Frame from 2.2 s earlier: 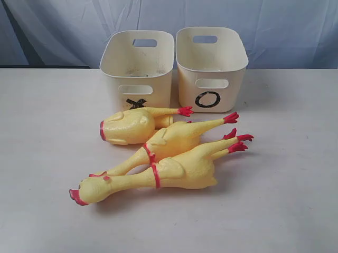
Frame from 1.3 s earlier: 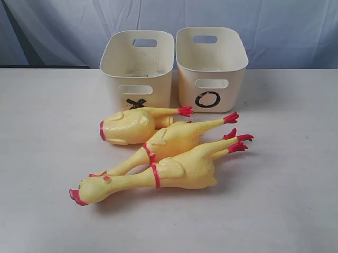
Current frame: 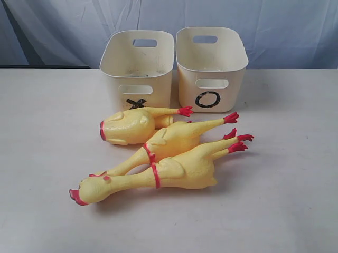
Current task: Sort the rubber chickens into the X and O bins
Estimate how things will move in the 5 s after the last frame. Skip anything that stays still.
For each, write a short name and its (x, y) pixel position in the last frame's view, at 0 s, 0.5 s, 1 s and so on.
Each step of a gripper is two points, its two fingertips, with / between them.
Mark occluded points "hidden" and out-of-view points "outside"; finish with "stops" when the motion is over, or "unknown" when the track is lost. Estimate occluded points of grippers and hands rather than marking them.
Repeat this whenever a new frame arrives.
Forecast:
robot's left gripper: outside outside outside outside outside outside outside (2, 99)/(2, 99) (62, 95)/(62, 95) (84, 113)/(97, 112) (97, 130)/(108, 125)

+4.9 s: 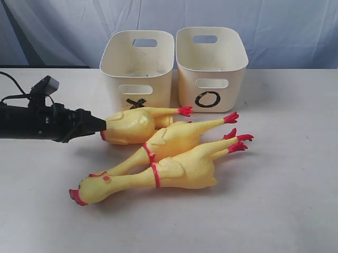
headless rubber chicken body: (137, 125) (137, 125) (138, 125) (138, 124) (140, 125) (142, 126) (138, 125) (129, 122) (118, 99) (107, 62) (96, 23)
detached rubber chicken head: (142, 123) (142, 123) (142, 123) (142, 123) (142, 122) (143, 122) (139, 123) (132, 124) (129, 124) stops
whole rubber chicken: (165, 173) (165, 173) (165, 173) (165, 173) (165, 173) (165, 173) (164, 176) (164, 182) stops
whole rubber chicken: (165, 148) (165, 148) (165, 148) (165, 148) (165, 148) (165, 148) (163, 150) (161, 153) stops
robot's left gripper: (97, 130)/(108, 125) (101, 133)/(113, 126) (103, 129)/(115, 123) (105, 128)/(116, 121) (113, 134)/(123, 128) (119, 136)/(120, 136) (120, 144)/(121, 144) (109, 135)/(110, 135) (98, 112)/(99, 113) (93, 95)/(94, 95) (78, 14)/(80, 14)

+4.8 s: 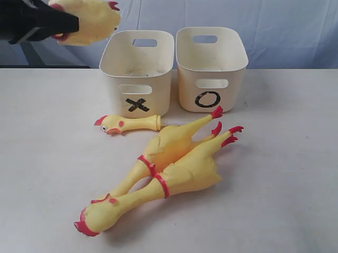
headless rubber chicken body: (86, 21) (112, 25) (130, 32) (133, 50) (133, 73) (135, 84) stops
robot's left gripper: (75, 22)/(77, 22) (92, 20)/(94, 20) (131, 41)/(133, 41) (124, 47)/(134, 49) (125, 39)/(138, 41) (124, 39)/(128, 40) (104, 75)/(104, 75) (113, 122)/(113, 122) (99, 134)/(99, 134) (76, 111)/(76, 111) (75, 114)/(87, 108)

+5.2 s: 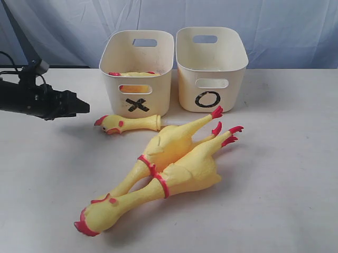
detached rubber chicken head: (129, 124) (129, 124) (130, 124) (132, 124) (134, 124) (135, 127) (136, 130) (129, 116) (116, 116) (102, 107) (100, 81)
robot's left gripper: (80, 113)/(92, 109) (91, 124)/(104, 119) (96, 124)/(109, 120) (105, 126)/(116, 120) (107, 128)/(113, 125) (109, 130)/(114, 128) (108, 128)/(112, 127) (96, 109)/(97, 109) (87, 111)/(88, 112) (67, 95)/(69, 95) (62, 64)/(64, 64)

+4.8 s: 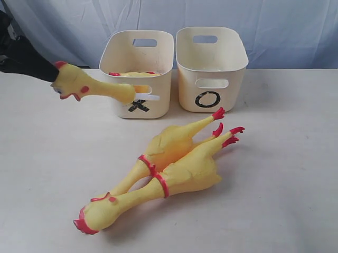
detached rubber chicken head: (96, 86) (108, 70) (106, 54) (98, 24) (110, 32) (130, 39) (135, 44) (133, 43) (128, 42) (126, 52) (124, 62)
robot's left gripper: (55, 75)/(56, 76) (65, 60)/(66, 60) (64, 46)/(66, 46) (59, 11)/(61, 11) (83, 35)/(85, 35) (108, 41)/(110, 41) (111, 50)/(113, 50) (106, 44)/(108, 45) (102, 44)/(105, 44) (93, 35)/(108, 37) (100, 46)/(100, 46)

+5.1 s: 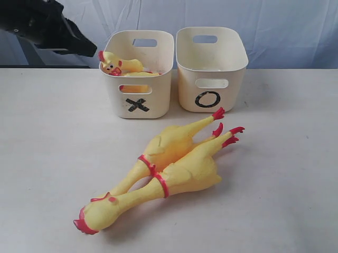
robot's left gripper: (95, 51)/(95, 51) (65, 94)/(65, 94) (41, 135)/(41, 135) (25, 160)/(25, 160) (25, 170)/(25, 170) (26, 171)/(26, 171) (27, 173)/(27, 173) stops
robot's right gripper: outside outside outside outside outside outside (325, 146)/(325, 146) (252, 160)/(252, 160) (199, 170)/(199, 170) (156, 200)/(156, 200) (109, 211)/(109, 211)

